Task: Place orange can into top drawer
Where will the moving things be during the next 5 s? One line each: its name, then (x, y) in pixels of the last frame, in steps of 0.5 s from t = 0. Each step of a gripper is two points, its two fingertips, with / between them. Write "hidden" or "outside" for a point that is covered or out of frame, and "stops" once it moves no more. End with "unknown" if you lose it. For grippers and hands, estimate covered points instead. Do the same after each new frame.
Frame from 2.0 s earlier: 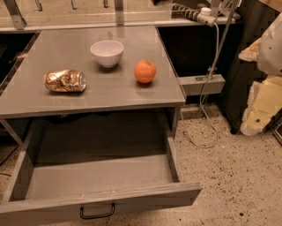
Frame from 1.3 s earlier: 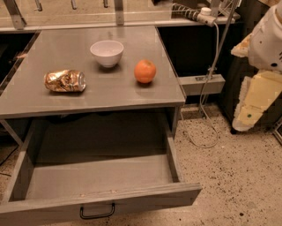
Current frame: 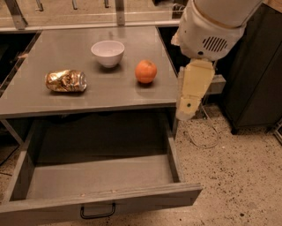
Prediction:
robot gripper: (183, 117)/(173, 42) (155, 103)/(148, 40) (138, 98)/(133, 40) (127, 95)/(124, 40) (117, 92)/(114, 38) (106, 88)/(104, 37) (88, 87)/(87, 36) (78, 88)/(77, 38) (76, 86)/(75, 37) (71, 78)/(71, 33) (67, 81)/(67, 38)

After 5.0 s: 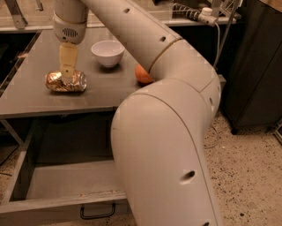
orange can: (65, 81) (65, 81) (65, 81) (65, 81) (65, 81) (66, 81) (67, 83) (74, 84) (81, 93) (84, 101) (87, 110)
robot gripper: (67, 81)/(67, 38) (67, 90)/(68, 48) (67, 96)/(69, 56) (67, 99)/(70, 63) (67, 97)/(69, 72) (67, 94)/(69, 78) (68, 95)/(70, 79) (75, 98)/(77, 81) (81, 108)/(83, 89) (83, 117)/(86, 97) (86, 126)/(89, 106)

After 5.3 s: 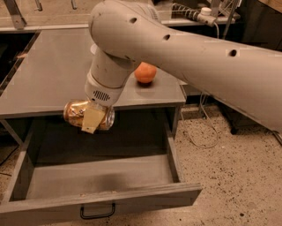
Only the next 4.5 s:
orange can: (89, 115) (89, 137) (89, 158) (89, 160) (87, 165) (86, 162) (86, 164) (87, 167) (88, 168) (88, 169)
robot gripper: (87, 132)/(90, 111) (87, 153)/(90, 133) (86, 173)/(89, 155) (85, 175)/(88, 157) (83, 179)/(86, 162) (82, 175)/(85, 159) (82, 177)/(85, 161) (83, 180)/(86, 164) (83, 181)/(86, 166) (84, 182)/(87, 166)

